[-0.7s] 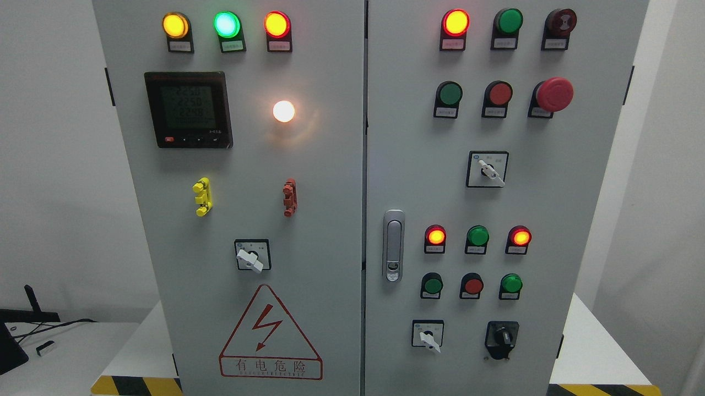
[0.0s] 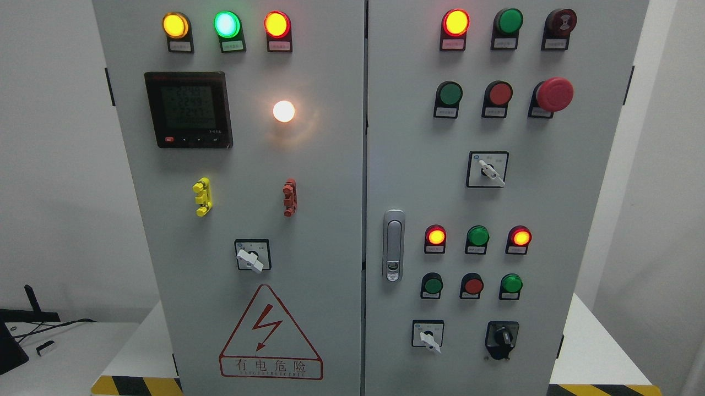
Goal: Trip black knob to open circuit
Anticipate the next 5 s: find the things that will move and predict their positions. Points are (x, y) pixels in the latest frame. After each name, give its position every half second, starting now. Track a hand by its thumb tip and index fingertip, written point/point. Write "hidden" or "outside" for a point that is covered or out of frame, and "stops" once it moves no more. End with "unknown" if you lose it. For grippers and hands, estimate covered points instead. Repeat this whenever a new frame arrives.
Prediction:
five-fingered robot hand: outside outside outside outside outside outside outside (565, 379)/(568, 363) (542, 374)/(546, 359) (519, 369)/(524, 355) (507, 365)/(512, 353)

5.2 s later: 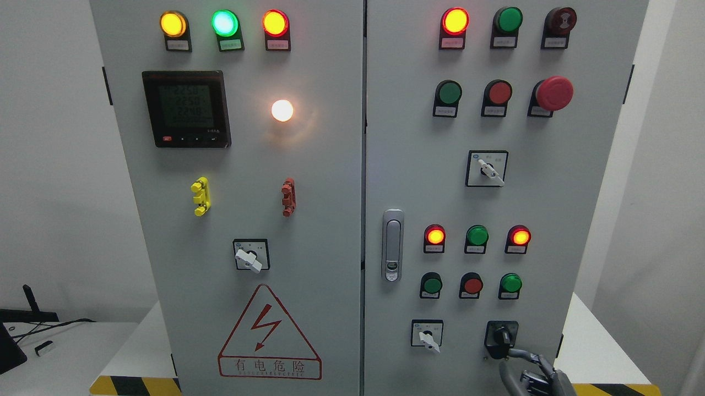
black rotary knob: (502, 339) (500, 338) (495, 337) (490, 336) (488, 335) (487, 335) (489, 336) (494, 336) stops
five-fingered robot hand: (503, 364)/(508, 352) (500, 364)/(506, 351) (494, 364)/(499, 351) (487, 364)/(492, 351) (481, 365)/(485, 352) (477, 364)/(480, 353) (477, 365)/(480, 354) (482, 369)/(487, 357) (489, 370)/(495, 358) (502, 389)/(507, 378) outside

